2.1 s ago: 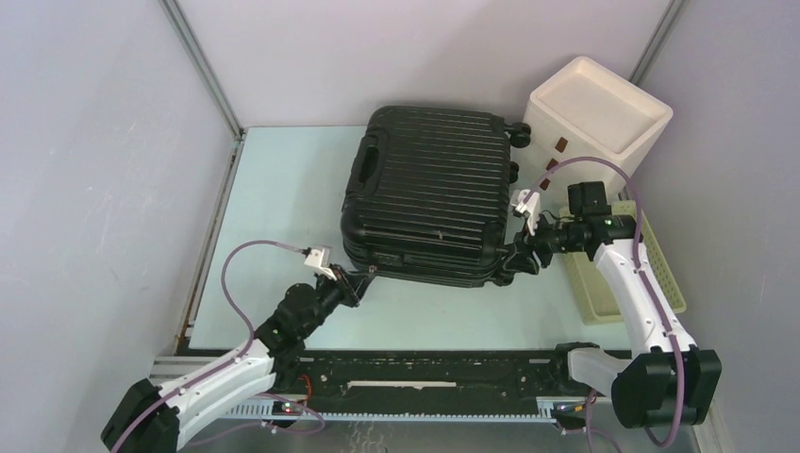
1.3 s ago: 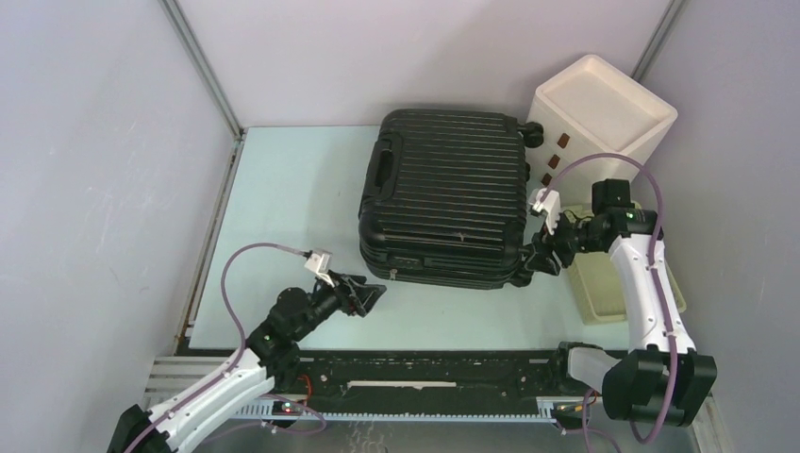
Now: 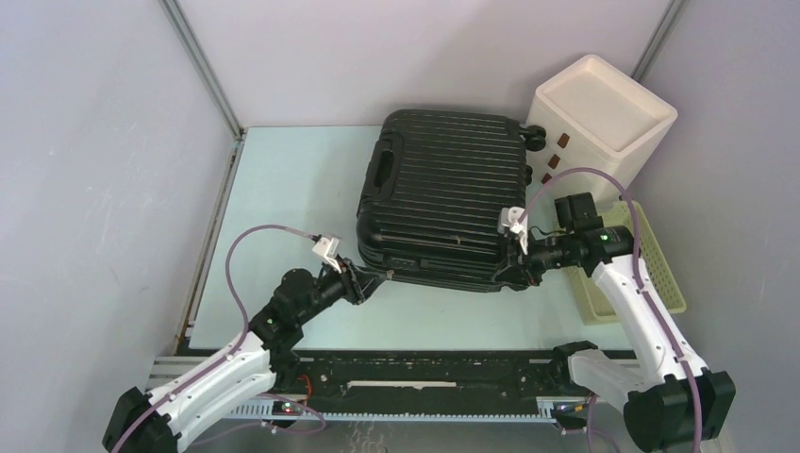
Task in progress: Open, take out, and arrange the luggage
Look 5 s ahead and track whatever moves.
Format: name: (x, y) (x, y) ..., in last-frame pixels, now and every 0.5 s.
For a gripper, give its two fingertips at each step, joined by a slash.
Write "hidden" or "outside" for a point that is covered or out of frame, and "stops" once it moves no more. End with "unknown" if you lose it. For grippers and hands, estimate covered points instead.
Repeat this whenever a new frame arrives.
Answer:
robot's left gripper: (378, 271)/(385, 274) (373, 274)/(389, 280) (386, 273)/(400, 278) (392, 270)/(404, 274) (398, 269)/(408, 274) (404, 266)/(411, 270) (405, 266)/(412, 269) (405, 265)/(410, 266) (401, 266)/(406, 266) stops
robot's right gripper: (493, 277)/(493, 274) (499, 254)/(501, 252) (493, 268)/(495, 263) stops

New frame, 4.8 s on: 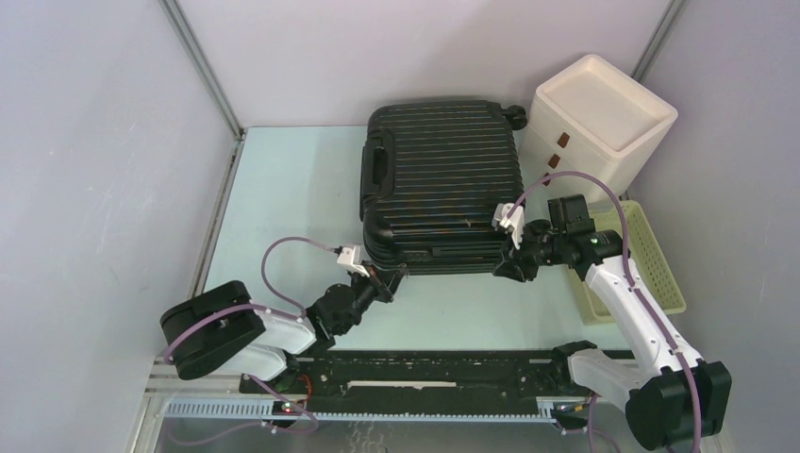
robot's left gripper: (403, 266)/(403, 266) (397, 268)/(397, 268) (387, 267)/(387, 267) (384, 269)/(384, 269) (375, 275)/(387, 278) (377, 277)/(395, 280) (382, 268)/(396, 271) (388, 265)/(398, 267) (397, 265)/(400, 266) (396, 265)/(398, 265) (381, 263)/(383, 263)

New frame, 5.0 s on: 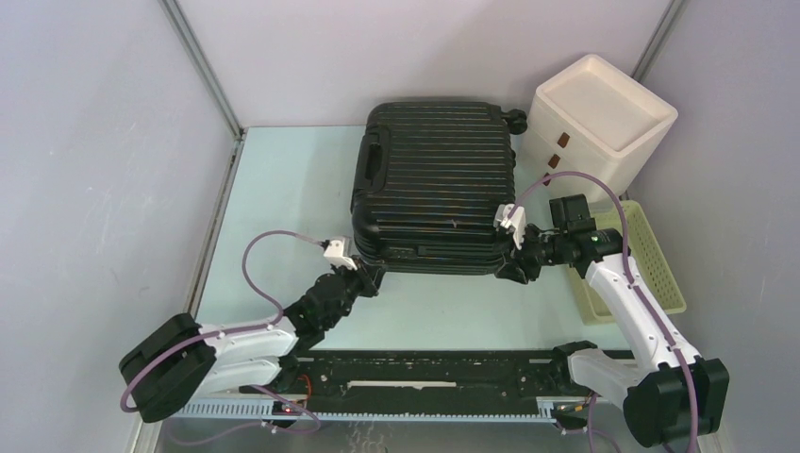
robot's left gripper: (382, 263)/(384, 263) (373, 264)/(375, 264) (370, 263)/(370, 263) (369, 263)/(369, 263) (368, 265)/(368, 265) (370, 274)/(374, 274) (370, 282)/(392, 292) (374, 275)/(392, 281) (373, 265)/(387, 268) stops
robot's right gripper: (496, 274)/(499, 265) (507, 266)/(515, 249) (512, 246)/(522, 217) (511, 247)/(514, 233) (519, 247)/(522, 232) (537, 249)/(540, 233) (536, 252)/(544, 225) (507, 286)/(517, 250) (500, 288)/(507, 251) stops

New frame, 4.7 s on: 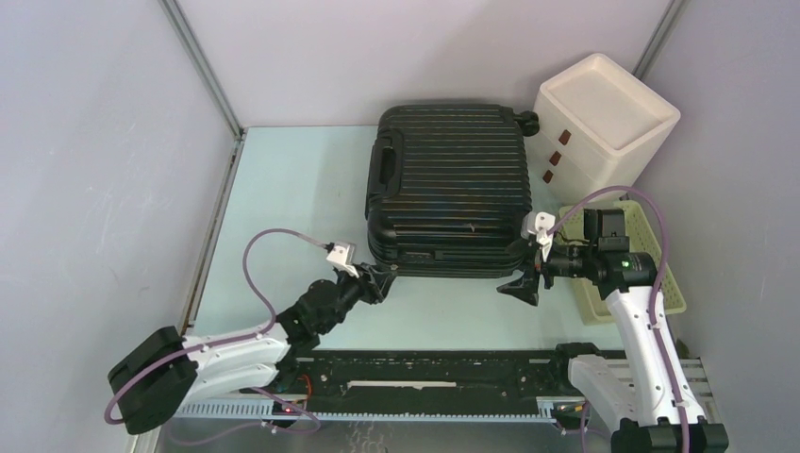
robot's left gripper: (380, 266)/(395, 270) (376, 270)/(394, 274) (387, 267)/(401, 271) (391, 267)/(399, 268) (397, 267)/(397, 267) (389, 270)/(389, 270) (384, 269)/(384, 269) (379, 274)/(379, 274) (375, 275)/(384, 277) (374, 274)/(389, 279) (381, 270)/(395, 274)
robot's right gripper: (498, 287)/(505, 251) (497, 288)/(504, 252) (496, 288)/(502, 253) (496, 288)/(503, 253) (495, 289)/(501, 254) (492, 295)/(495, 259) stops

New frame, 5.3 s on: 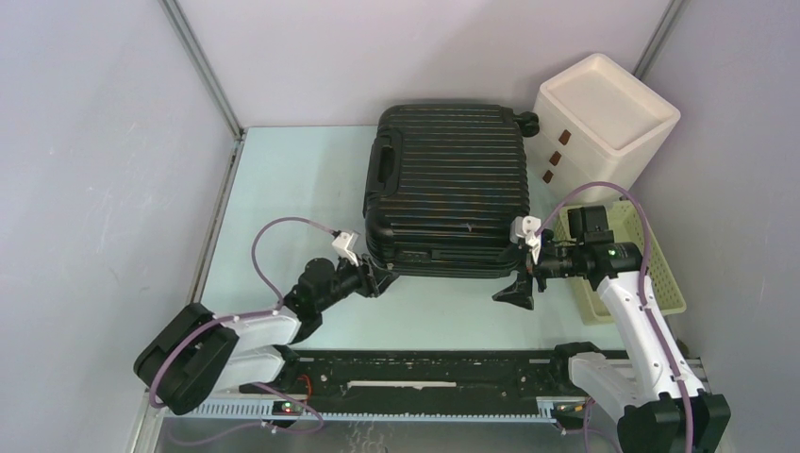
robot's left gripper: (386, 268)/(397, 272) (394, 266)/(401, 270) (391, 262)/(399, 264) (389, 260)/(389, 260) (372, 258)/(372, 258) (366, 257)/(367, 257) (366, 258)/(366, 258) (362, 258)/(363, 258) (361, 259)/(362, 259) (328, 267)/(347, 261) (306, 202)/(338, 196)
robot's right gripper: (493, 296)/(496, 260) (492, 297)/(495, 261) (491, 299)/(493, 263) (491, 299)/(493, 263) (495, 292)/(501, 257) (510, 248)/(519, 216) (509, 257)/(515, 238) (515, 253)/(519, 238) (523, 254)/(527, 239) (521, 272)/(532, 237) (503, 282)/(509, 250)

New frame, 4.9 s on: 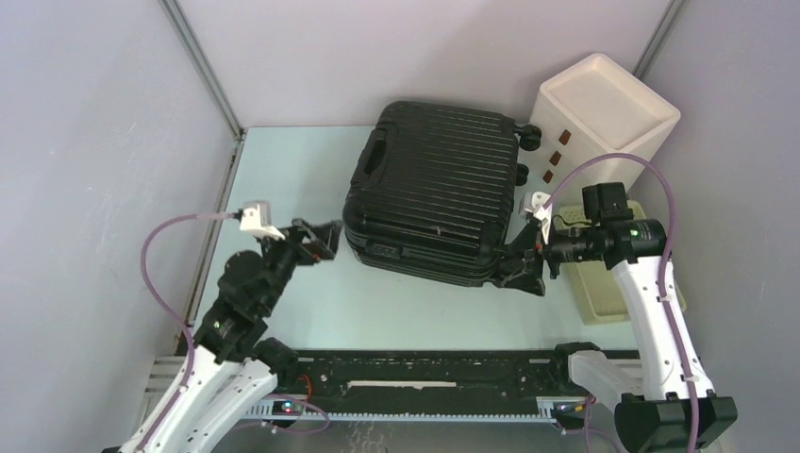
black ribbed suitcase: (434, 193) (434, 193) (450, 199) (468, 210) stops
robot's left gripper: (310, 224)/(341, 220) (339, 175)/(351, 169) (360, 187)/(363, 186) (382, 234)/(387, 233) (355, 244)/(376, 254) (366, 272)/(379, 271) (386, 290)/(400, 300) (387, 283)/(407, 298) (386, 302)/(406, 315) (386, 295)/(406, 308) (387, 290)/(404, 301)
robot's right gripper: (503, 282)/(509, 249) (508, 273)/(518, 244) (508, 272)/(519, 243) (516, 247)/(531, 219) (478, 283)/(471, 247) (485, 284)/(483, 249) (481, 276)/(478, 240) (483, 285)/(478, 252) (485, 289)/(481, 255) (493, 280)/(492, 246) (491, 280)/(490, 246)

